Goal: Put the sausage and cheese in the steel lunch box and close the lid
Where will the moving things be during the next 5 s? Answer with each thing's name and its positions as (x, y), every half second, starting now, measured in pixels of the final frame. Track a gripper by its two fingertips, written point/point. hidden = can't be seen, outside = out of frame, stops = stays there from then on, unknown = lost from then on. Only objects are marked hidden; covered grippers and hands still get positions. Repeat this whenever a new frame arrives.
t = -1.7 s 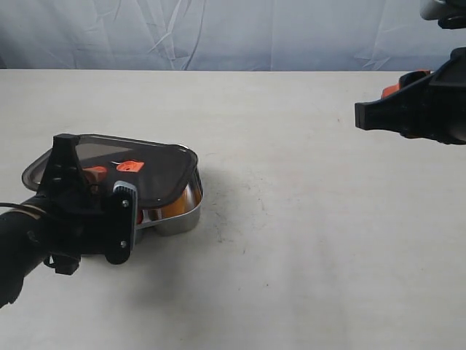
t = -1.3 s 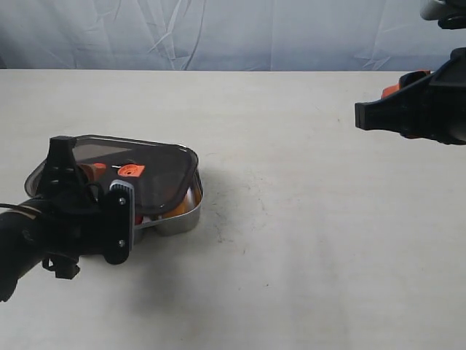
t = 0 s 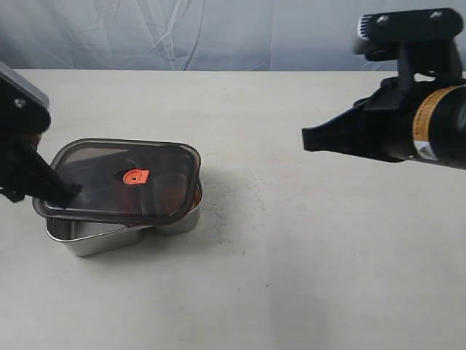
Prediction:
robot's left gripper: (36, 116)/(37, 116) (47, 64)/(48, 64) (96, 80)/(97, 80) outside (128, 13)/(128, 14) (166, 75)/(167, 76) (87, 19)/(88, 20) (90, 63)/(91, 63) (109, 115)/(109, 115) (88, 132)/(88, 132) (82, 140)/(82, 140)
robot's right gripper: (344, 123)/(345, 123) (308, 134)/(309, 134) (323, 139)/(323, 139) (325, 143)/(325, 143) (317, 142)/(317, 142) (310, 140)/(311, 140) (303, 137)/(304, 137) stops

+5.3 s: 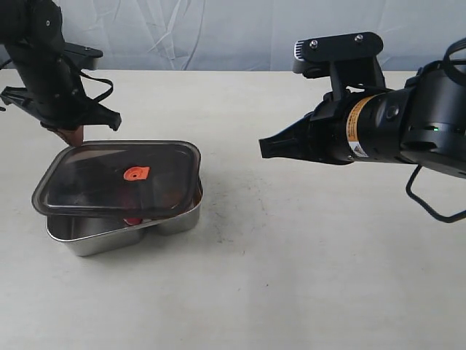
dark translucent lid with orange valve: (119, 179) (119, 181) (120, 186) (122, 194) (122, 195) (122, 195) (122, 195) (122, 195) (120, 191) stops
robot's left gripper: (80, 147)/(80, 147) (90, 108)/(91, 108) (94, 144)/(94, 144) (90, 147)/(90, 147) (57, 104)/(58, 104) (54, 117)/(54, 117) (50, 115)/(51, 115) (51, 113)/(52, 113) (51, 113)/(52, 113) (51, 116)/(51, 116) (49, 127)/(49, 127)
robot's right gripper: (302, 137)/(303, 137) (273, 122)/(274, 121) (281, 123)/(281, 123) (290, 124)/(290, 124) (287, 202)/(287, 202) (246, 249)/(246, 249) (214, 237)/(214, 237) (205, 224)/(205, 224) (203, 209)/(203, 209) (204, 200)/(204, 200) (205, 191)/(205, 191)

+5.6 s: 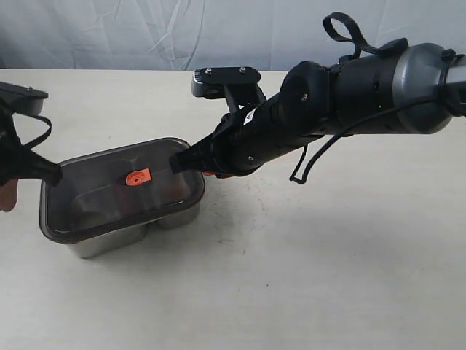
robot's left gripper: (10, 209)/(11, 209) (31, 237)/(32, 237) (42, 231)/(42, 232) (42, 214)/(42, 214) (45, 169)/(45, 169) (45, 169)/(45, 169) (45, 169)/(45, 169) (45, 169)/(45, 169) (45, 169)/(45, 169) (72, 177)/(73, 177) (71, 197)/(71, 197)
robot's right gripper: (205, 169)/(205, 169) (205, 165)/(205, 165) (205, 166)/(205, 166) (206, 166)/(206, 166) (211, 201)/(211, 201) (213, 208)/(213, 208) (212, 199)/(212, 199) (210, 195)/(210, 195) (216, 203)/(216, 203) (198, 151)/(198, 151) (179, 134)/(179, 134)

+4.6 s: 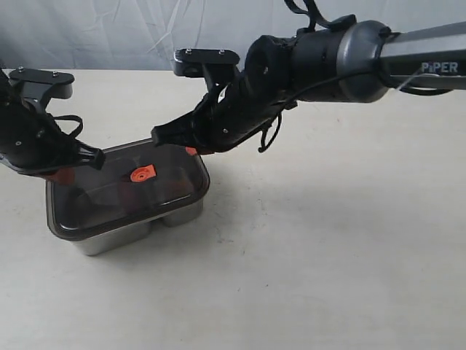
robot's left gripper: (71, 180)/(71, 180) (74, 200)/(75, 200) (83, 207)/(84, 207) (87, 223)/(87, 223) (88, 226)/(89, 226) (89, 226)/(89, 226) (66, 117)/(67, 117) outside outside outside outside
robot's right gripper: (191, 150)/(191, 150) (183, 134)/(183, 134) (176, 141)/(176, 141) (175, 150)/(175, 150) (175, 156)/(175, 156) (177, 155)/(177, 155) (190, 112)/(190, 112) (250, 108)/(250, 108) (283, 168)/(283, 168) outside outside

